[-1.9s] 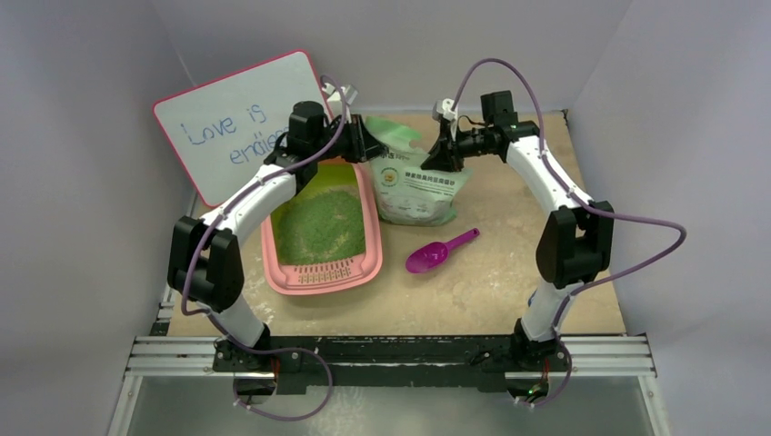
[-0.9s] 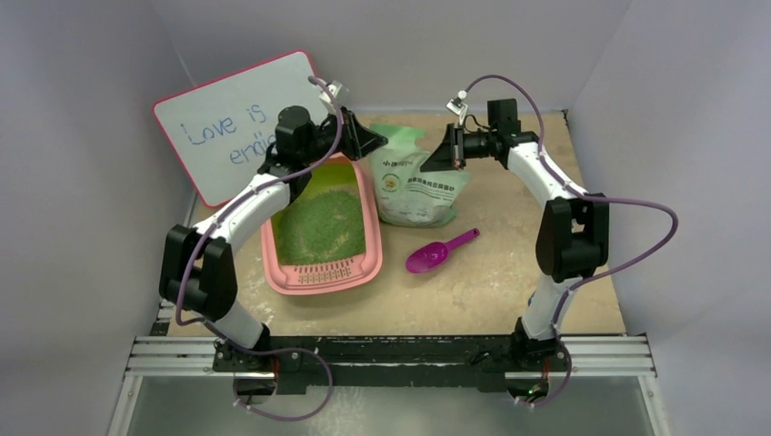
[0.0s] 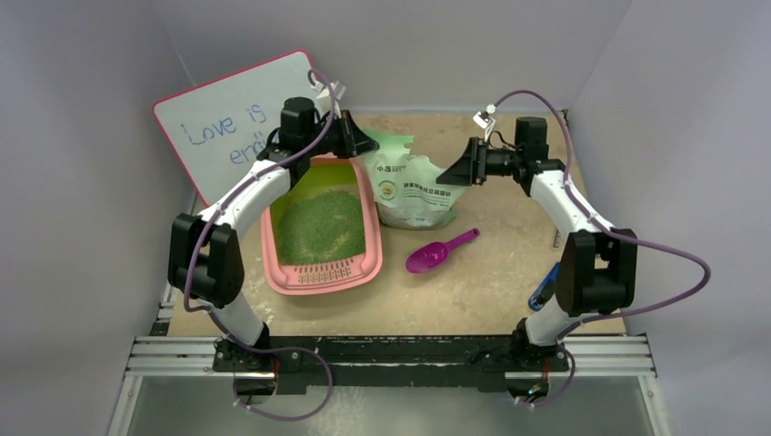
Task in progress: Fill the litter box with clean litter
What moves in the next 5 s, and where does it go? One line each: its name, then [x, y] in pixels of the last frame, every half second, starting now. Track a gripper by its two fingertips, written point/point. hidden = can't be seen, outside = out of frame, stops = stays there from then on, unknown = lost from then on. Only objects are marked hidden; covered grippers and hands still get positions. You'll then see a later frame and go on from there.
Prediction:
robot's left gripper: [376, 144]/[377, 144] [376, 143]/[377, 143] [376, 143]/[377, 143] [376, 144]/[377, 144] [373, 149]/[374, 149] [370, 161]/[372, 161] [333, 121]/[352, 128] [385, 147]/[396, 185] [401, 166]/[401, 203] [406, 149]/[409, 188] [407, 154]/[408, 188]
robot's right gripper: [437, 179]/[441, 179] [451, 169]/[463, 166] [452, 180]/[465, 176] [446, 176]/[446, 175] [449, 175]/[449, 176] [452, 175]/[452, 176] [458, 175]/[458, 176] [456, 173]/[456, 173] stops

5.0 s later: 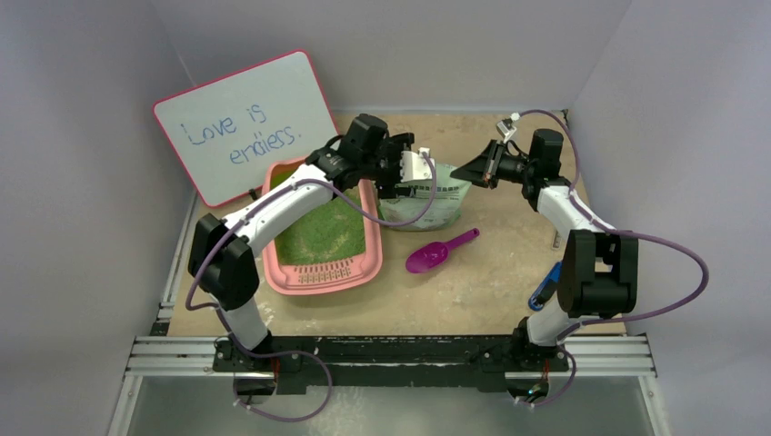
robot's left gripper: [406, 155]/[407, 188] [409, 173]/[409, 187] [406, 183]/[406, 184] [402, 178]/[403, 180] stops
robot's right gripper: [452, 173]/[452, 173] [451, 171]/[451, 172] [452, 171]/[454, 173] [461, 163]/[482, 144] [433, 193]/[441, 158] [439, 186]/[440, 184] [453, 180]/[469, 153] [531, 177]/[565, 192] [561, 219]/[584, 239] [558, 210]/[576, 226] [553, 206]/[573, 222]

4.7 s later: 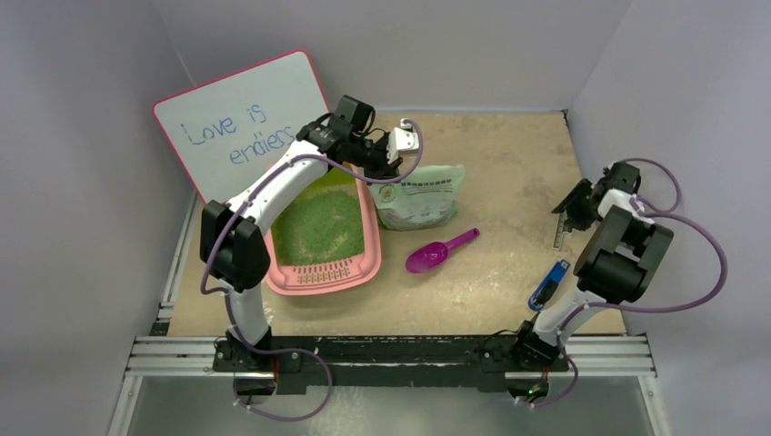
long bag sealing clip: [563, 228] [563, 228] [555, 227] [546, 226] [534, 233] [532, 226] [532, 216] [532, 205] [500, 165] [457, 210] [418, 264]
robot's right gripper: [554, 211]/[566, 221] [568, 198]/[590, 215] [553, 208]/[570, 222] [544, 209]/[554, 216] [534, 221]/[546, 228] [537, 222]/[549, 231] [535, 231]/[538, 234] [540, 212]/[540, 212] [511, 160]/[511, 160] [450, 225]/[450, 225] [421, 264]/[421, 264]

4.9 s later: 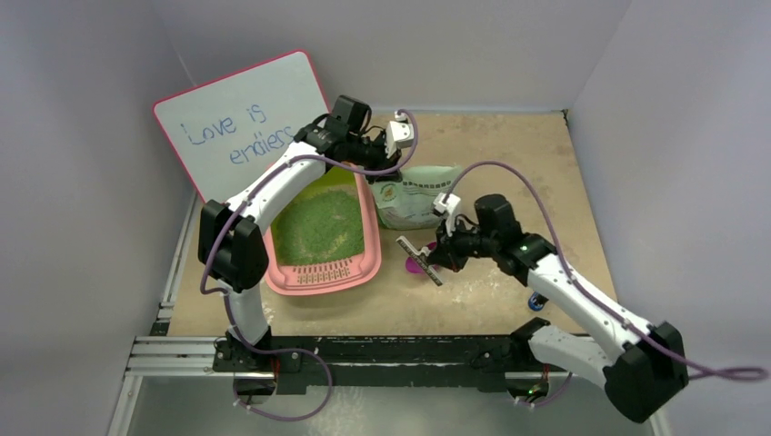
long bag sealing clip: [420, 260] [400, 288] [398, 290] [396, 291] [387, 284] [384, 287] [387, 284] [397, 278] [410, 282] [416, 284] [418, 285]
robot's right gripper: [426, 258]/[426, 258] [401, 281]/[402, 280] [388, 288]/[405, 282] [392, 289]/[414, 291] [391, 278]/[400, 279] [386, 272]/[395, 272] [384, 270]/[385, 270] [391, 259]/[391, 259] [404, 269]/[404, 269] [394, 279]/[404, 273] [398, 280]/[410, 273]

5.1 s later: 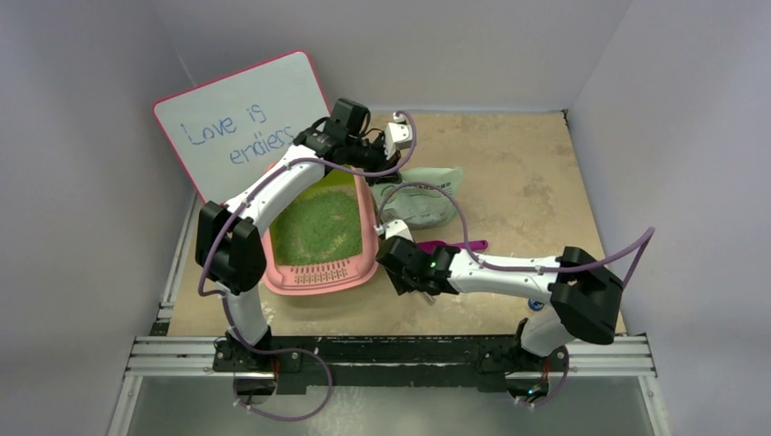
green litter bag: [417, 196] [417, 196] [417, 196] [417, 199] [417, 202] [417, 202] [417, 201] [416, 193] [414, 185] [411, 175] [408, 165]
long bag sealing clip: [418, 285] hidden [424, 275] [423, 275] [417, 274] [414, 265] [413, 253] [418, 236] [423, 220] [432, 223] [442, 226]
purple scoop: [445, 251] [446, 249] [442, 248] [442, 248] [440, 247] [445, 249] [451, 252] [451, 260] [452, 266] stops
robot's left gripper: [402, 179]/[402, 181] [402, 180]/[402, 181] [402, 180]/[402, 181] [403, 177]/[405, 185] [404, 184]/[406, 192] [405, 178]/[406, 188] [405, 184]/[406, 189] [403, 173]/[407, 187] [398, 145]/[407, 166] [363, 75]/[385, 88] [369, 91]/[390, 101]
robot's right gripper: [398, 280]/[411, 272] [411, 285]/[430, 275] [421, 275]/[445, 272] [416, 264]/[435, 265] [418, 264]/[426, 264] [417, 260]/[417, 260] [422, 245]/[422, 245] [427, 223]/[427, 223] [429, 216]/[429, 216] [442, 218]/[442, 218] [449, 222]/[449, 222]

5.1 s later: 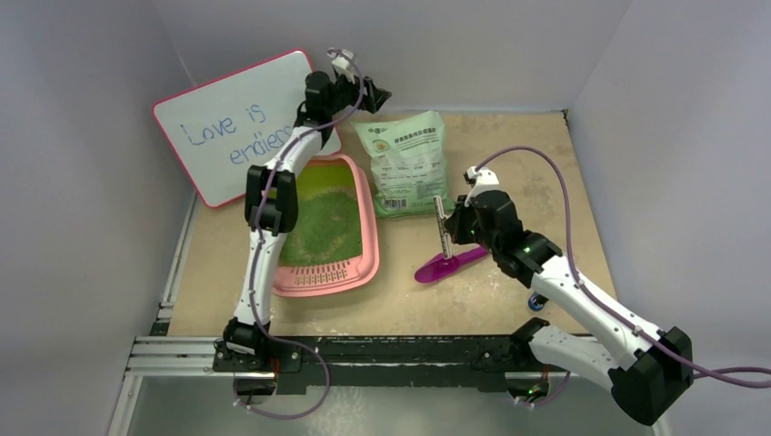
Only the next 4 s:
long bag sealing clip: [443, 226] [426, 204] [403, 186] [392, 183] [388, 186] [384, 189] stops
robot's left gripper: [369, 82]/[390, 93] [350, 62]/[375, 78] [365, 139]/[381, 157] [385, 149]/[390, 165] [390, 156]/[392, 163] [389, 161]/[390, 163] [387, 163]/[388, 165] [387, 165]/[387, 167] [385, 157]/[388, 175]
robot's right gripper: [447, 221]/[448, 221] [435, 199]/[435, 199] [410, 183]/[410, 183] [402, 182]/[402, 182] [396, 187]/[396, 187] [392, 191]/[399, 182] [386, 195]/[396, 179] [385, 193]/[387, 184] [386, 189]/[386, 188]

